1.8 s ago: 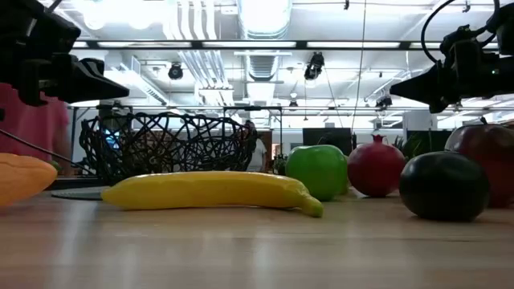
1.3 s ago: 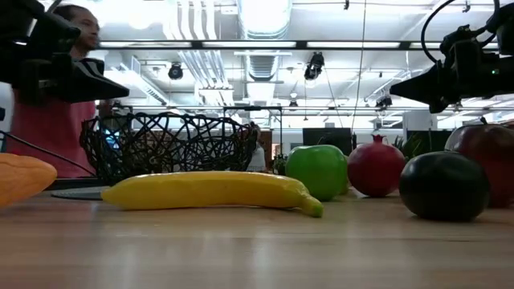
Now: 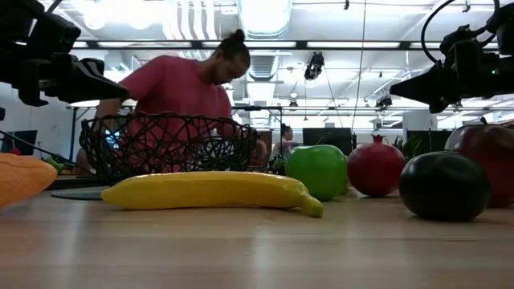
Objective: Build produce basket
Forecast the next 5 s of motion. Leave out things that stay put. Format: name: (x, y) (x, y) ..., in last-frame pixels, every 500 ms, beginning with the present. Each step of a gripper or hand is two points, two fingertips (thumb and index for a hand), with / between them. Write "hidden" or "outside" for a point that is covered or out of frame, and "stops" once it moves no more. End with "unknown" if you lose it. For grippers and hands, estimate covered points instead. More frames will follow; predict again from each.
hand on the left: (85, 169)/(76, 172) (123, 166)/(119, 173) (151, 139)/(158, 144) (180, 112)/(198, 114) (155, 72)/(171, 70) (174, 105)/(192, 101) (100, 175)/(98, 182) outside outside outside outside
hand on the right: (246, 165)/(251, 169) (253, 161)/(260, 168) (214, 145)/(223, 150) (175, 129)/(186, 132) (193, 77)/(220, 81) (166, 113)/(180, 116) outside outside outside outside outside
robot's left gripper: (126, 99)/(126, 99) (128, 97)/(128, 97) (130, 12)/(130, 12) outside outside outside outside (244, 64)/(244, 64) (241, 75)/(237, 65) (232, 105)/(223, 100) (232, 121)/(225, 120)
robot's right gripper: (391, 102)/(391, 103) (391, 100)/(391, 102) (390, 95)/(390, 96) (388, 30)/(388, 32) (383, 23)/(383, 25) (383, 24)/(383, 26) (380, 31)/(380, 33) (380, 33)/(379, 34) (379, 34)/(379, 35) (378, 36)/(378, 37) (378, 38)/(377, 40)

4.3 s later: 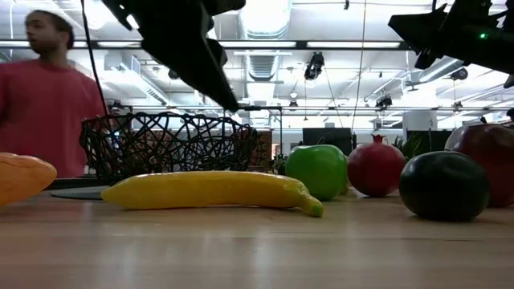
yellow banana: (212, 191) (212, 191) (212, 191) (212, 191) (212, 191) (212, 191) (212, 191) (212, 192) (218, 177) (235, 105) (231, 49)
hand on the left: outside outside outside (16, 112)/(21, 120) (120, 133)/(130, 140) (180, 120)/(192, 128) (245, 100)/(263, 116) (249, 101)/(266, 117) (247, 101)/(265, 113) (269, 117)/(281, 129) (283, 123)/(292, 134)
hand on the right: outside outside (74, 173)/(78, 180) (86, 170)/(90, 177) outside outside outside outside outside outside outside
robot's left gripper: (233, 103)/(225, 95) (235, 113)/(227, 111) (237, 132)/(232, 133) (237, 148)/(236, 150) (236, 155)/(236, 158) (229, 165)/(231, 167) (226, 170)/(229, 173) (226, 179)/(227, 180) (230, 165)/(232, 164) (244, 106)/(244, 99) (245, 29)/(245, 19)

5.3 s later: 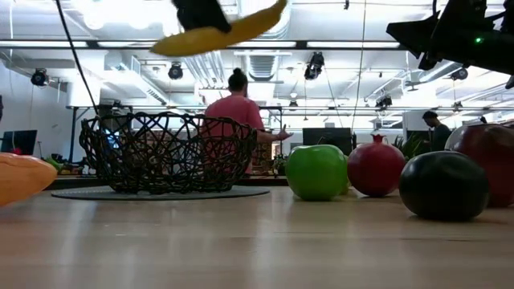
yellow banana: (219, 34) (186, 93) (180, 121) (174, 145) (172, 151) (180, 167) (181, 172) stops
hand on the left: (285, 124)/(293, 134) outside outside outside (200, 114)/(197, 108) outside (204, 123)/(208, 127) (189, 91)/(184, 85) (163, 64)/(153, 50) (139, 63)/(133, 50) (149, 71)/(142, 63)
robot's left gripper: (224, 39)/(223, 33) (196, 93)/(195, 92) (188, 122)/(187, 123) (180, 142)/(180, 143) (179, 147)/(179, 149) (181, 145)/(182, 148) (192, 129)/(194, 132) (220, 40)/(220, 35) (216, 13)/(217, 6) (207, 7)/(208, 0) (202, 4)/outside
robot's right gripper: (377, 42)/(376, 43) (377, 43)/(376, 43) (377, 43)/(376, 43) (376, 43)/(376, 43) (376, 43)/(376, 44) (376, 43)/(376, 43) (376, 43)/(376, 44) (373, 56)/(373, 57) (376, 22)/(375, 24) (361, 19)/(359, 22) (342, 32)/(340, 35)

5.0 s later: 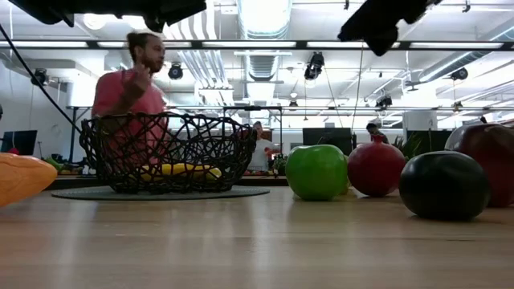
green apple: (316, 172) (316, 172) (316, 172) (316, 172) (316, 172) (314, 172) (310, 169) (297, 120) (259, 79) (222, 93) (194, 129)
hand on the left: (149, 71)/(142, 63) (153, 76)/(160, 75) (150, 80)/(167, 83) (109, 78)/(125, 82) (43, 75)/(56, 73) (17, 61)/(25, 55) (29, 69)/(33, 59) (29, 70)/(34, 61) (64, 78)/(72, 74) (73, 78)/(81, 75) (48, 68)/(53, 61)
hand on the right: outside outside outside (134, 96)/(144, 95) (145, 136)/(141, 143) (139, 126)/(139, 131) (120, 78)/(132, 74) (122, 88)/(135, 82) (107, 87)/(107, 82) (110, 83)/(106, 81) (131, 76)/(133, 76)
robot's left gripper: (202, 4)/outside (190, 11)/(190, 5) (180, 6)/outside (181, 5)/outside (183, 6)/outside (185, 7)/outside (185, 7)/outside outside outside stops
robot's right gripper: (342, 32)/(340, 35) (345, 59)/(344, 61) (327, 95)/(326, 97) (310, 98)/(306, 102) (321, 137)/(319, 138) (309, 145)/(308, 145) (309, 144)/(309, 144) (294, 91)/(294, 91) (257, 40)/(257, 40) (201, 82)/(201, 82) (172, 116)/(172, 116)

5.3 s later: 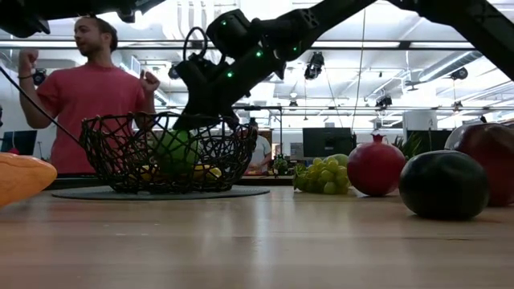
green apple: (177, 151) (186, 160) (191, 161) (206, 161) stops
hand on the left: (34, 62)/(37, 53) (93, 98)/(100, 102) (59, 72)/(63, 79) (6, 64)/(1, 55) (82, 97)/(93, 104) (44, 55)/(68, 67) (31, 61)/(55, 68) (19, 63)/(24, 58) (4, 69)/(0, 62) (2, 83)/(0, 75) outside
hand on the right: (143, 72)/(149, 73) (98, 98)/(91, 100) (94, 101)/(84, 104) (128, 100)/(134, 93) (108, 111)/(102, 114) (135, 117)/(136, 123) (150, 115)/(162, 114) (134, 108)/(135, 107) (123, 105)/(116, 105) (132, 98)/(140, 98) (147, 101)/(153, 107)
robot's left gripper: outside outside outside outside outside (193, 6)/(192, 2) outside outside outside outside outside
robot's right gripper: (175, 129)/(175, 129) (182, 137)/(183, 137) (181, 131)/(187, 134) (212, 92)/(217, 97) (259, 49)/(261, 53) (290, 39)/(290, 40) (315, 56)/(314, 56) (326, 38)/(326, 38) outside (356, 30)/(356, 30) (350, 26)/(350, 26)

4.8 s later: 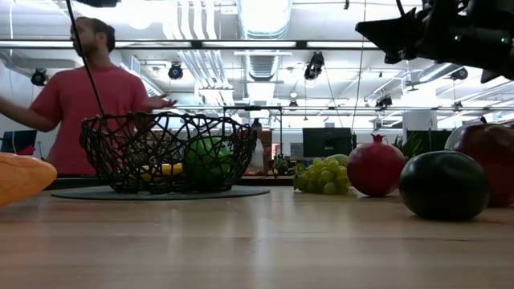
orange sweet potato: (10, 179) (10, 179) (10, 179) (8, 179) (7, 176) (12, 157) (119, 35) (155, 45) (157, 104) (153, 133) (155, 151)
hand on the left: outside (90, 118)/(94, 128) (59, 144)/(57, 153) outside (98, 169)/(98, 178) (125, 167)/(127, 176) outside outside outside outside outside
hand on the right: (165, 95)/(177, 101) (119, 111)/(116, 116) outside outside outside outside outside outside outside outside outside
robot's left gripper: outside outside outside outside outside outside (146, 34)/(146, 6) (171, 48)/(165, 40) (164, 107)/(157, 107) (161, 134)/(155, 135) (160, 151)/(153, 153)
robot's right gripper: (356, 25)/(356, 25) (344, 30)/(344, 30) (342, 31)/(342, 31) (342, 32)/(342, 32) (342, 34)/(342, 34) (342, 35)/(342, 35) (342, 35)/(342, 35) (347, 38)/(347, 38) (357, 37)/(357, 37) stops

